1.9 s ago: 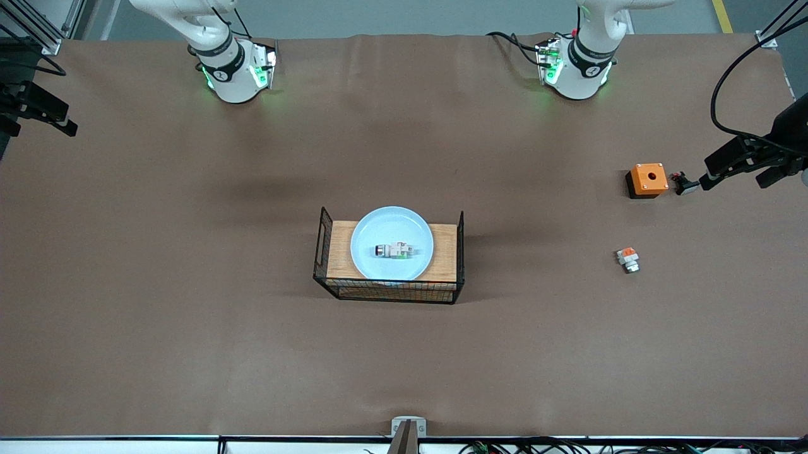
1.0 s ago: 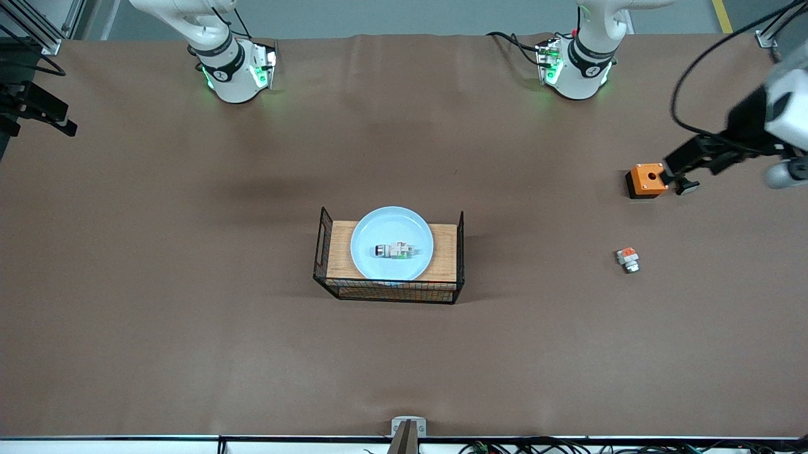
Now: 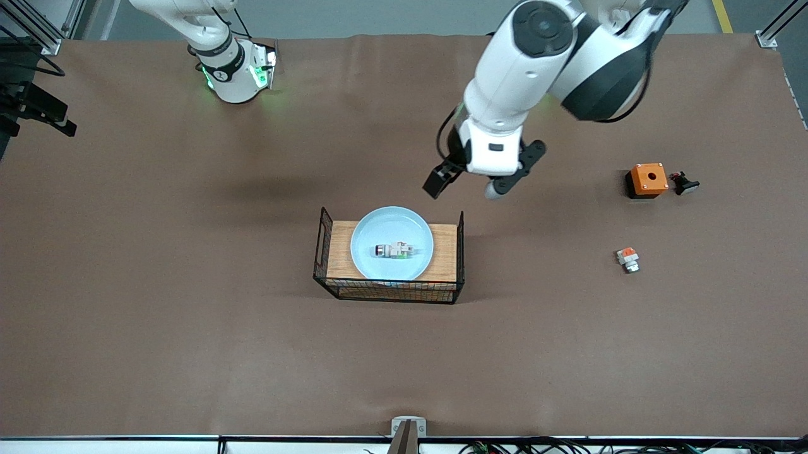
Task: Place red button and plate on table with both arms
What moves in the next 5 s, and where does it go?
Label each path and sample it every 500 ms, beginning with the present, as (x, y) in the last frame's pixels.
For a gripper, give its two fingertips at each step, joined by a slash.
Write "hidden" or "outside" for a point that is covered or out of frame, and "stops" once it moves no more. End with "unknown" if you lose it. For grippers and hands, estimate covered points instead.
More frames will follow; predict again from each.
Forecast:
grey and green push button: (394, 251) (394, 251) (394, 251) (394, 251) (394, 251) (393, 251) (393, 250) (390, 251) (410, 233) (476, 204) (557, 176)
robot's left gripper: (431, 195)/(460, 168) (402, 233)/(410, 195) (404, 252)/(402, 213) (396, 258)/(394, 220) (399, 264)/(395, 227) (399, 265)/(396, 232) (396, 257)/(395, 244) (393, 259)/(392, 246) (402, 249)/(402, 235) (474, 210)/(480, 196) (553, 185)/(565, 176)
robot's right gripper: (20, 131)/(73, 132) (19, 131)/(73, 132) (15, 131)/(69, 132) (15, 131)/(69, 132) (14, 131)/(68, 132) (41, 163)/(91, 164) (60, 192)/(106, 197) (149, 180)/(188, 203) (251, 162)/(274, 198) (335, 166)/(345, 203) (378, 178)/(385, 212)

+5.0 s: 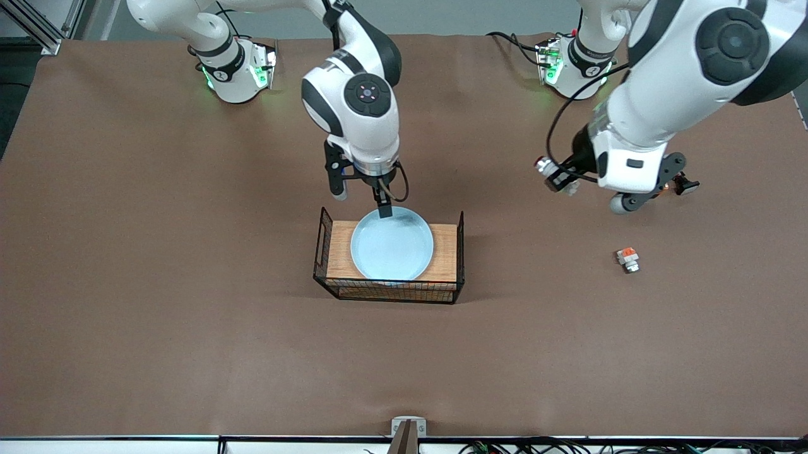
light blue plate: (393, 245) (393, 245) (393, 245) (395, 246) (396, 241) (395, 218) (377, 193) (289, 205) (212, 248) (167, 264) (163, 266)
grey and green push button: (557, 175) (568, 193) (574, 211) (573, 229) (571, 244) (569, 249) stops
robot's left gripper: (551, 186)/(563, 176) (586, 186)/(601, 182) (566, 214)/(579, 214) (569, 237)/(582, 237) (563, 250)/(575, 250) (560, 254)/(572, 255) (556, 259)/(580, 260) (567, 266)/(602, 267) (622, 259)/(663, 256) (651, 239)/(694, 233) (664, 217)/(709, 209)
robot's right gripper: (377, 178)/(384, 212) (386, 188)/(391, 222) (386, 194)/(391, 228) (390, 202)/(393, 226) (397, 213)/(398, 215) (395, 190)/(395, 192) (367, 146)/(368, 148) (252, 172)/(254, 174) (166, 234)/(167, 234) (125, 258)/(126, 258) (125, 264)/(126, 264)

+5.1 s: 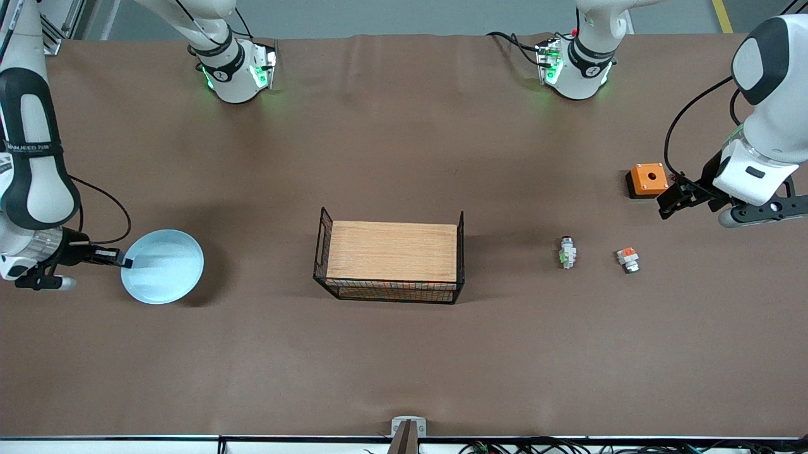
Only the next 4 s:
light blue plate: (163, 266) (179, 271) stops
robot's left gripper: (664, 216)/(709, 209) (676, 207)/(723, 199) (696, 187)/(746, 179) (713, 183)/(765, 175) (706, 202)/(758, 194) (691, 205)/(740, 197) (679, 186)/(728, 180) stops
robot's right gripper: (127, 264)/(128, 264) (145, 267)/(146, 267) (133, 273)/(151, 273) (116, 258)/(149, 259) (100, 220)/(140, 223) (51, 182)/(98, 186) (13, 177)/(67, 182) (26, 162)/(78, 167) (14, 136)/(68, 139)

